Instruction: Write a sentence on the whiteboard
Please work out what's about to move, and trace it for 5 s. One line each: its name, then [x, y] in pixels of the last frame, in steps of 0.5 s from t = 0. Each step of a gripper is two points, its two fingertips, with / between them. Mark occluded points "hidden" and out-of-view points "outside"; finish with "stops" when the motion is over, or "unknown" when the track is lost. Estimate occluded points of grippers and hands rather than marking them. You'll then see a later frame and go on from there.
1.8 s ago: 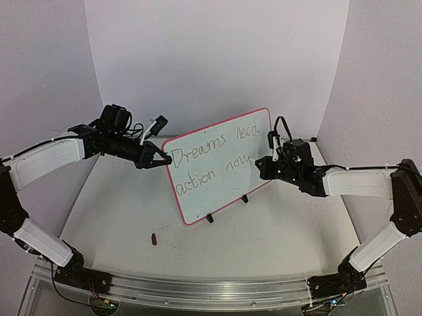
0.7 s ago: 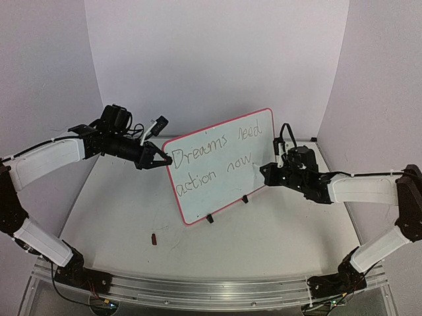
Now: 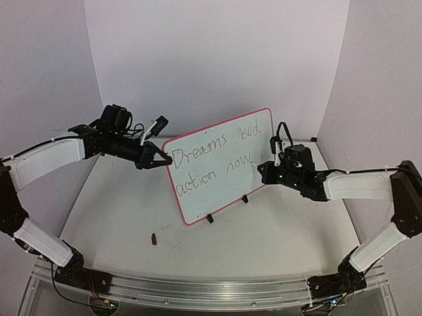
white marker: [265, 169] [274, 163] [291, 157] [291, 160] [294, 163] [291, 182] [287, 199] [287, 204] stops
left gripper: [172, 161]/[170, 158] [171, 162]/[170, 159] [167, 165]/[165, 162] [159, 172]/[158, 168] [143, 178]/[142, 174] [140, 210]/[143, 206] [146, 238]/[151, 235] [151, 244]/[158, 241] [151, 244]/[156, 242] [149, 244]/[153, 241] [146, 244]/[150, 241]
right gripper: [257, 168]/[258, 165] [268, 161]/[269, 158] [284, 155]/[286, 152] [285, 159]/[287, 156] [288, 163]/[290, 159] [285, 182]/[287, 178] [281, 199]/[283, 196] [280, 204]/[282, 201] stops

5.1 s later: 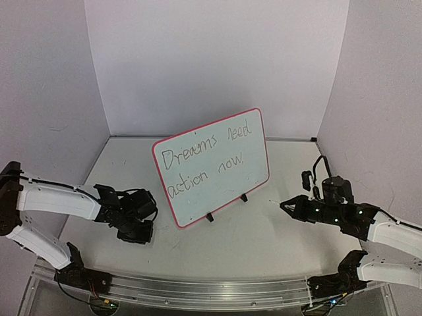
white marker: [286, 205] [271, 213] [255, 224] [237, 233] [227, 239] [224, 242] [222, 243] [220, 245] stops
dark red marker cap: hidden hidden [178, 247] [193, 253] [196, 257] [196, 257] [196, 257] [196, 257] [197, 257] [198, 254] [200, 252]
left gripper: [146, 244]/[150, 241] [157, 249]/[160, 245] [174, 252]/[176, 248] [189, 257]/[190, 253] [192, 261]/[193, 257] [192, 261]/[193, 257] [192, 261]/[194, 257] [192, 261]/[194, 257] [193, 261]/[194, 257] [194, 259]/[195, 255] [196, 257]/[197, 253]
right gripper: [280, 206]/[282, 203] [268, 215]/[268, 211] [255, 226]/[253, 222] [238, 236]/[236, 232] [228, 241]/[225, 238] [224, 244]/[222, 241] [223, 246]/[220, 242] [221, 248]/[218, 244] [220, 248]/[218, 244] stops

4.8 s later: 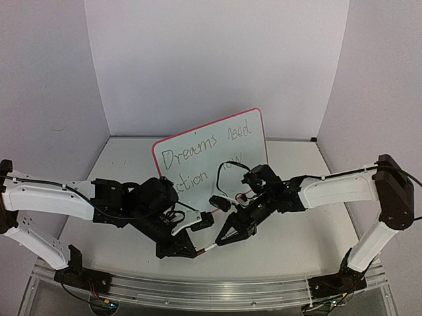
white marker: [218, 242] [218, 243] [217, 246] [214, 249] [218, 233] [223, 220] [223, 222] [224, 224] [223, 228] [222, 232] [222, 235]
dark red marker cap: [199, 252] [201, 251] [201, 254] [196, 259] [199, 239] [203, 226] [204, 228] [205, 230] [204, 234] [203, 240] [204, 243]
left gripper: [195, 257]/[196, 253] [197, 256]/[198, 252] [198, 258]/[199, 254] [220, 243]/[223, 238] [209, 245]/[210, 238] [200, 242]/[200, 237] [200, 241]/[201, 236] [202, 238]/[203, 233] [201, 243]/[202, 238] [200, 249]/[201, 244] [200, 250]/[202, 246]
right gripper: [218, 246]/[216, 242] [217, 247]/[214, 243] [217, 248]/[214, 244] [215, 251]/[212, 247] [219, 234]/[217, 230] [223, 222]/[221, 219] [224, 224]/[222, 220] [224, 226]/[222, 222] [222, 231]/[220, 227] [219, 236]/[216, 232] [219, 239]/[217, 235]

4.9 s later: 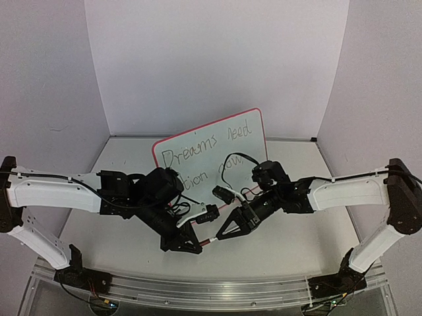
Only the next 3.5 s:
white marker: [222, 236] [225, 231] [234, 226] [233, 240] [231, 251] stops
dark red marker cap: [203, 244] [207, 236] [219, 229] [219, 246] [214, 255] stops
left gripper: [200, 253]/[201, 248] [204, 236]/[205, 231] [184, 228]/[185, 223] [173, 220]/[174, 216] [158, 214]/[159, 209] [134, 203]/[137, 196] [126, 181]/[127, 170] [121, 178]/[121, 164]
right gripper: [219, 240]/[216, 236] [223, 234]/[221, 230] [232, 229]/[231, 225] [231, 240]/[229, 236] [238, 231]/[236, 227] [267, 202]/[265, 198] [300, 185]/[297, 174] [317, 191]/[316, 175]

